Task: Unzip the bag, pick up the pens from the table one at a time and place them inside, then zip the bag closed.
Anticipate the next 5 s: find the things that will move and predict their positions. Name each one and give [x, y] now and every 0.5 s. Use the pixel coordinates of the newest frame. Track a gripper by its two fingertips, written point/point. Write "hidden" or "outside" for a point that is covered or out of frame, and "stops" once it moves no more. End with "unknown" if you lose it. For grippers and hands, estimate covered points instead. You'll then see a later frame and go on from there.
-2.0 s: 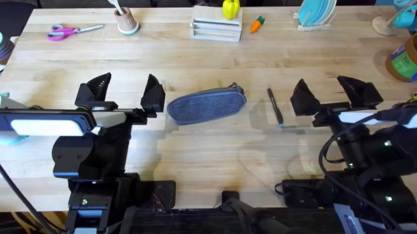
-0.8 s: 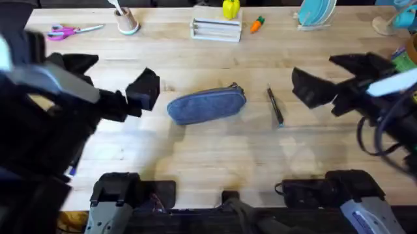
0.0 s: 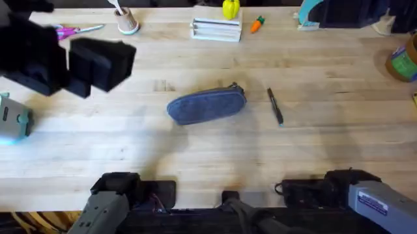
robot's left gripper: [58, 5]/[123, 38] [90, 20]/[132, 69] [141, 62]/[150, 107] [157, 73]/[155, 109] [174, 87]/[170, 113] [186, 88]/[182, 110] [188, 91]/[183, 113] [185, 101]/[185, 101] stops
robot's right gripper: [312, 11]/[348, 3] [311, 12]/[346, 5] [311, 12]/[346, 5] [311, 12]/[346, 5] [311, 11]/[346, 4] [311, 11]/[346, 4] [311, 11]/[346, 4] [312, 8]/[347, 0] [295, 25]/[323, 27] [246, 56]/[264, 64] [227, 77]/[244, 81]

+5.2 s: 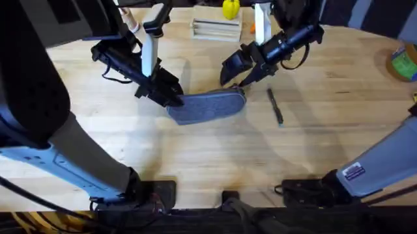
robot's left gripper: [185, 101]/[185, 101] [185, 101]/[185, 101] [185, 101]/[185, 101] [185, 101]/[185, 101] [186, 101]/[186, 101] [185, 102]/[185, 102] [183, 103]/[183, 103] [182, 103]/[182, 103] [183, 103]/[183, 103] [186, 91]/[181, 113] [156, 69]/[152, 101]
robot's right gripper: [222, 82]/[239, 84] [229, 87]/[239, 88] [235, 89]/[239, 89] [237, 89]/[237, 89] [238, 69]/[238, 69] [219, 79]/[219, 79] [173, 92]/[174, 92] [170, 92]/[180, 87] [199, 57]/[222, 51] [211, 45]/[234, 31] [203, 55]/[222, 28]

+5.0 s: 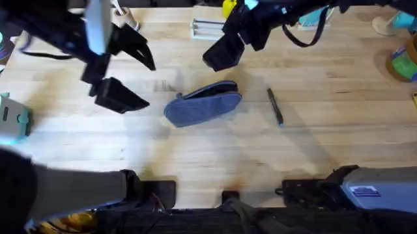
robot's left gripper: [156, 69]/[152, 101] [135, 55]/[138, 104] [136, 56]/[138, 104] [136, 57]/[140, 102] [141, 70]/[144, 107] [142, 82]/[147, 114] [149, 87]/[154, 118] stops
robot's right gripper: [203, 55]/[222, 28] [212, 84]/[217, 49] [210, 83]/[213, 48] [206, 82]/[206, 82] [206, 91]/[206, 91] [203, 101]/[203, 101] [203, 113]/[201, 89] [204, 108]/[203, 82] [262, 64]/[275, 35] [304, 55]/[334, 30] [276, 96]/[301, 85]

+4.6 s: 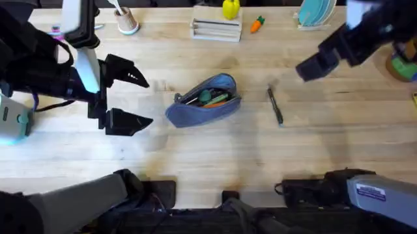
black pen with teal end: [276, 107] [276, 107] [276, 107] [276, 107] [277, 108] [278, 95] [239, 78] [210, 69] hidden hidden hidden
robot's right gripper: [300, 69]/[328, 47] [271, 97]/[297, 89] [265, 100]/[289, 94] [263, 96]/[288, 88] [267, 95]/[279, 91] [273, 88]/[273, 87] [226, 39]/[226, 39] [191, 77]/[191, 77] [196, 96]/[196, 96] [195, 103]/[195, 103] [205, 117]/[194, 90]

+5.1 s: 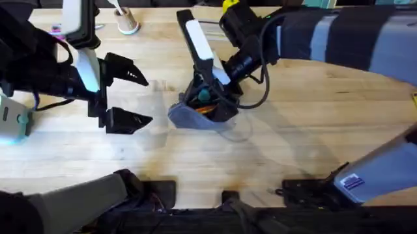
robot's left gripper: [148, 84]/[153, 115] [148, 84]/[153, 115] [149, 85]/[154, 116] [150, 85]/[153, 116] [157, 95]/[155, 121] [158, 96]/[155, 123] [157, 97]/[155, 123] [157, 97]/[155, 123] [157, 95]/[155, 122] [158, 90]/[158, 117] [172, 81]/[173, 108]
robot's right gripper: [205, 116]/[195, 88] [190, 101]/[189, 68] [173, 94]/[186, 82] [173, 86]/[196, 75] [163, 91]/[189, 81] [159, 101]/[185, 91] [161, 106]/[175, 100] [169, 104]/[170, 104] [166, 96]/[166, 96] [166, 85]/[166, 85] [166, 84]/[166, 84]

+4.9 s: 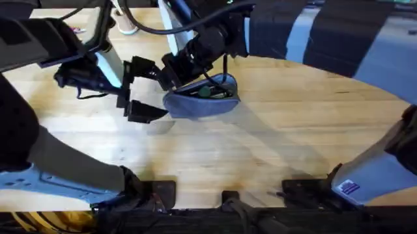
robot's left gripper: [168, 81]/[168, 108] [176, 92]/[176, 96] [177, 91]/[177, 91] [177, 94]/[177, 94] [177, 94]/[177, 94] [177, 83]/[177, 105] [172, 82]/[173, 106] [132, 66]/[136, 93] stops
robot's right gripper: [166, 84]/[166, 84] [166, 84]/[166, 84] [187, 73]/[187, 73] [239, 52]/[239, 52] [245, 43]/[253, 45] [215, 32]/[239, 40] [188, 51]/[216, 48] [183, 75]/[211, 74] [182, 84]/[207, 82] [193, 86]/[198, 86] [195, 85]/[195, 85]

